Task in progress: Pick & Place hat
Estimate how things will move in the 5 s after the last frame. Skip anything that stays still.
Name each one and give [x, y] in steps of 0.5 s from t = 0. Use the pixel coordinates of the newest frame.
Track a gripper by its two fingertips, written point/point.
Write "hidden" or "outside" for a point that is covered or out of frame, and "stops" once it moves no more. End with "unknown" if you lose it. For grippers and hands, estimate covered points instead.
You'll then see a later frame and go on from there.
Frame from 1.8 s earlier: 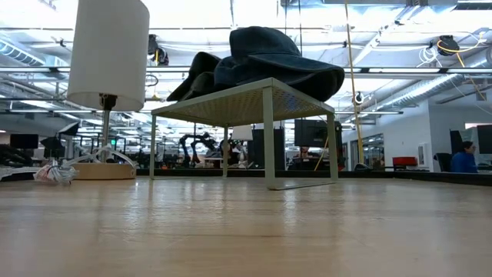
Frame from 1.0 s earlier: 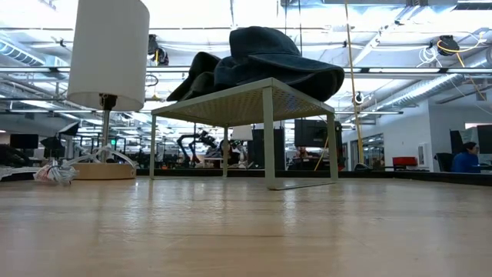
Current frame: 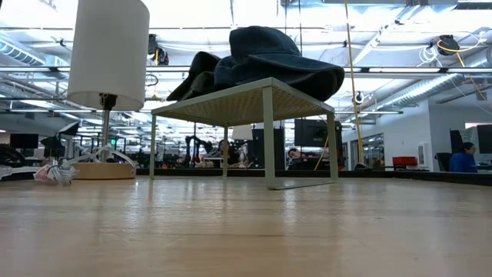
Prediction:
dark blue baseball cap: hidden hidden hidden hidden hidden [330, 5] [317, 13] [280, 13] [280, 19] [296, 37] [294, 41]
robot's right gripper: outside outside outside outside outside outside outside outside outside [322, 26]/[322, 27] [324, 35]/[326, 53]

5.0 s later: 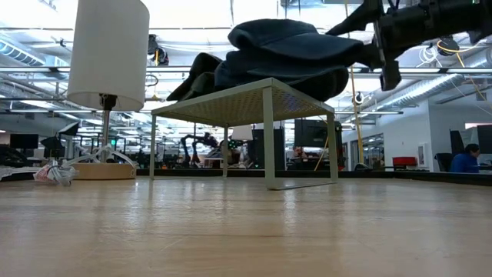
dark blue baseball cap: [294, 41] [302, 43] [300, 45] [304, 44] [313, 47] [327, 67] [342, 87] [350, 97] stops
robot's right gripper: [324, 35]/[326, 53] [328, 39]/[336, 56] [327, 43]/[337, 61] [334, 46]/[349, 70] [342, 51]/[359, 76] [352, 67]/[374, 90] [353, 66]/[375, 89] [358, 42]/[376, 68] [366, 36]/[381, 61] [362, 43]/[375, 63] [364, 50]/[365, 50]

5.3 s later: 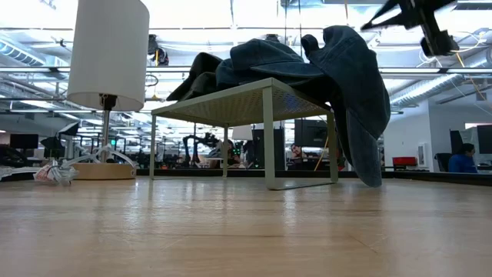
dark blue baseball cap: [354, 97] [354, 97] [354, 97] [354, 97] [354, 76] [354, 50] [354, 25] [303, 28] [285, 41] [280, 41] [280, 40]
robot's right gripper: [362, 35]/[362, 36] outside outside/[365, 3] [365, 32]/[376, 55] [348, 61]/[363, 80] [355, 37]/[357, 42] outside outside [264, 32]/[266, 35] [263, 29]/[273, 45] [286, 12]/[304, 38]

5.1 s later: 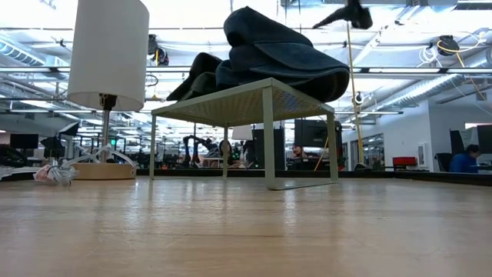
robot's left gripper: outside outside outside [157, 27]/[152, 5] [146, 56]/[141, 34] [129, 62]/[121, 41] [129, 61]/[119, 39] [124, 76]/[109, 55] stops
robot's right gripper: [294, 3]/[309, 31] outside/[321, 2] [347, 32]/[345, 55] [369, 54]/[364, 74] [382, 77]/[374, 93] [390, 74]/[380, 89] [388, 90]/[381, 105] [387, 89]/[378, 103] [387, 96]/[378, 108] stops

